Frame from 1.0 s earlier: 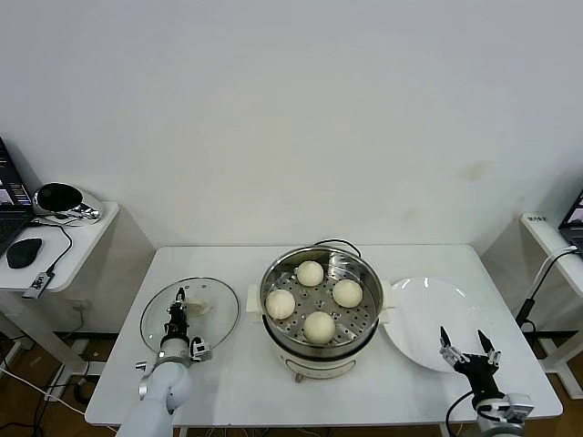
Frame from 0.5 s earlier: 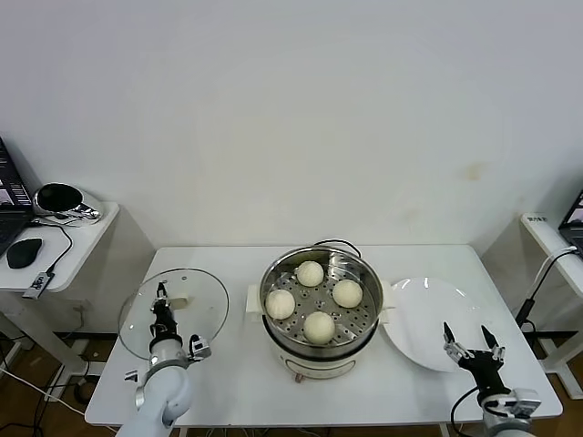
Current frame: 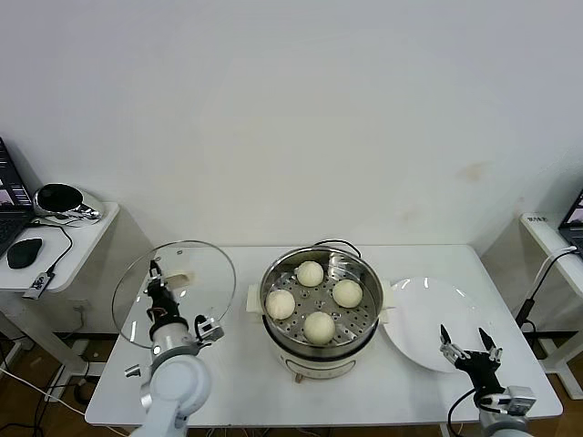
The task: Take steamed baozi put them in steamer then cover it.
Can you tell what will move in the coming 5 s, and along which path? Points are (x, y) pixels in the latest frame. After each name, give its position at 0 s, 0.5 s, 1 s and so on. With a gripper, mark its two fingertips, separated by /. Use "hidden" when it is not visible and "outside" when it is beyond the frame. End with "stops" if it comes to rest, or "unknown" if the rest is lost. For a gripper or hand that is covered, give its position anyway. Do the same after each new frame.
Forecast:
glass lid with cream handle: (174, 293) (244, 278) (306, 268) (331, 275) (327, 285) (322, 292) stops
robot's left gripper: (154, 261)/(156, 263) (212, 241)/(214, 243) (289, 229)/(290, 232) (321, 235)/(322, 238) (322, 245)/(322, 247) (319, 251)/(319, 253) (316, 254)/(317, 256) (317, 256)/(317, 259) (317, 256)/(317, 261) (319, 252)/(321, 275) (317, 252)/(323, 283)

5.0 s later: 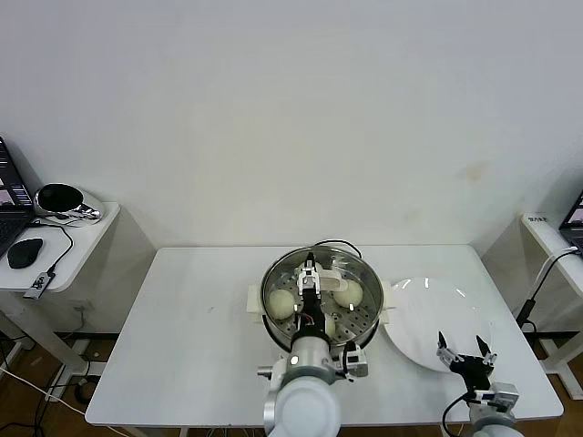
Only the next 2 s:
robot's left gripper: (317, 252)/(323, 283) (270, 248)/(289, 277) (198, 279)/(239, 296) (180, 344)/(222, 351) (172, 369)/(216, 374)
robot's right gripper: (476, 336)/(441, 331) (464, 339)/(429, 335) (447, 357)/(412, 355) (441, 367)/(405, 368) (435, 368)/(398, 372)

